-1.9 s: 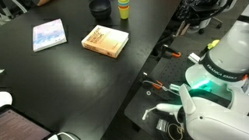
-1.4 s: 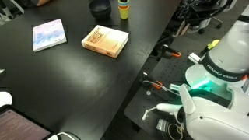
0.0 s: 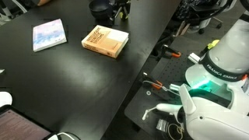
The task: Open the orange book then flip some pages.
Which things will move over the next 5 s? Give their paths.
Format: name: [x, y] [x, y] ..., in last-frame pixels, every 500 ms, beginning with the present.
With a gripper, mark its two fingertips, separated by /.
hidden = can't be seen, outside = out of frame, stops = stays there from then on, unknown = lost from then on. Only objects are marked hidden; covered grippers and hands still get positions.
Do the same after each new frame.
gripper: [123, 22]/[113, 25] [121, 28]/[112, 31] [112, 30]/[103, 31] [111, 30]/[102, 31] [116, 28]/[107, 29] [115, 30]/[106, 30] [114, 30]/[105, 31] [114, 30]/[105, 31] [117, 31]/[108, 33] [113, 31]/[104, 33] [110, 25]/[100, 27]

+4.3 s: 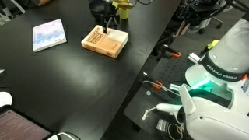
orange book: [105, 41] [105, 40] [103, 39] [101, 38] [100, 37] [99, 45] [98, 51] stops
gripper: [115, 32]/[106, 34] [111, 27]/[102, 30] [109, 24]/[99, 25] [100, 20]/[88, 18] [82, 27]/[67, 25] [74, 32]/[56, 33] [97, 27]/[84, 27] [119, 30]/[108, 30] [130, 36]/[119, 38] [134, 34]/[122, 36] [131, 32]/[119, 34]

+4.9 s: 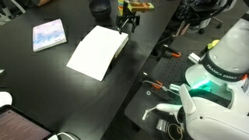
gripper: [132, 33]/[121, 35] [129, 32]/[118, 34] [125, 33]/[114, 34] [122, 34]/[111, 35] [118, 34]/[106, 34] [114, 34]/[105, 33] [106, 33]/[103, 34] [97, 33]/[95, 33] [93, 42]/[91, 44] [84, 48]/[79, 56] [84, 52]/[75, 61]

